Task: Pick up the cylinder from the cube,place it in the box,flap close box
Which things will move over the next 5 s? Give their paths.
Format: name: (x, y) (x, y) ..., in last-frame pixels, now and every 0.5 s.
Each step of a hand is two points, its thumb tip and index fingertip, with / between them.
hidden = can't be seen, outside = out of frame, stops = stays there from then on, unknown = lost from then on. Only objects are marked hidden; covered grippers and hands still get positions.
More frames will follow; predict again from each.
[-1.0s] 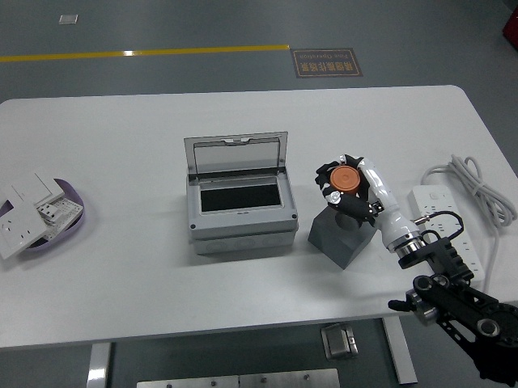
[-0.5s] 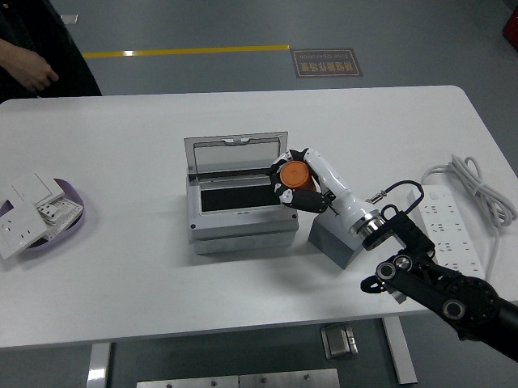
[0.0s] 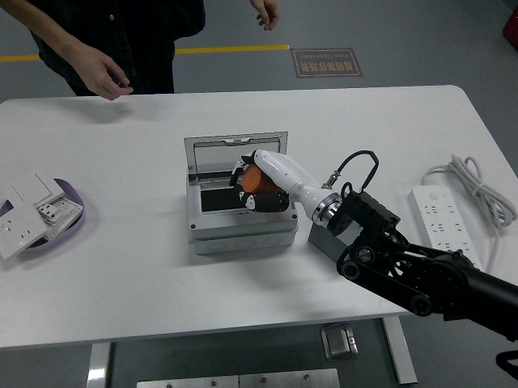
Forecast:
orange cylinder: (260, 181) (257, 184) (254, 190) (255, 198) (253, 198) (240, 201) hidden hidden hidden hidden hidden
transparent hinged box lid: (236, 154) (236, 154) (236, 155) (236, 155) (236, 155) (237, 155) (238, 155) (238, 157) (240, 167) (240, 192) (240, 192)
white and black robot hand: (240, 195)/(231, 185) (240, 198)/(228, 184) (232, 202)/(222, 181) (220, 211)/(219, 182) (209, 208)/(212, 168) (202, 184)/(206, 142) (221, 157)/(228, 118) (234, 158)/(241, 124) (224, 182)/(229, 144) (223, 215)/(227, 178) (260, 173)/(264, 137)
human hand on the left: (128, 83)/(132, 91) (180, 124)/(173, 147) (205, 137)/(187, 171) (206, 136)/(188, 172) (205, 136)/(188, 172) (205, 136)/(188, 171) (206, 136)/(188, 173) (206, 137)/(187, 173) (208, 141)/(187, 175) (180, 126)/(171, 154) (69, 88)/(57, 97)
human hand on the right: (265, 23)/(270, 30) (261, 106)/(276, 125) (264, 134)/(293, 163) (266, 134)/(291, 166) (271, 147)/(285, 181) (273, 164)/(277, 205) (267, 133)/(290, 174) (268, 134)/(290, 172) (268, 135)/(290, 162) (277, 138)/(290, 158) outside

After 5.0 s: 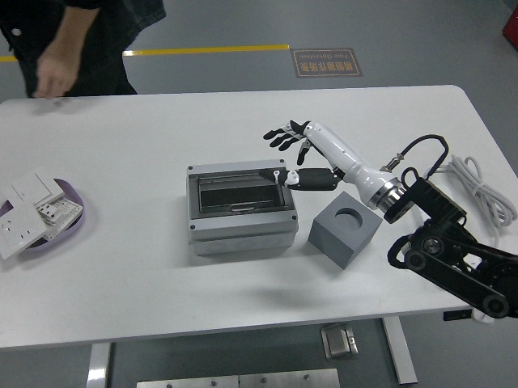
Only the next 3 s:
white and black robot hand: (260, 173)/(264, 137) (313, 130)/(318, 107) (353, 133)/(353, 123) (386, 149)/(377, 136) (389, 157)/(381, 146) (393, 179)/(377, 156) (400, 177)/(376, 147)

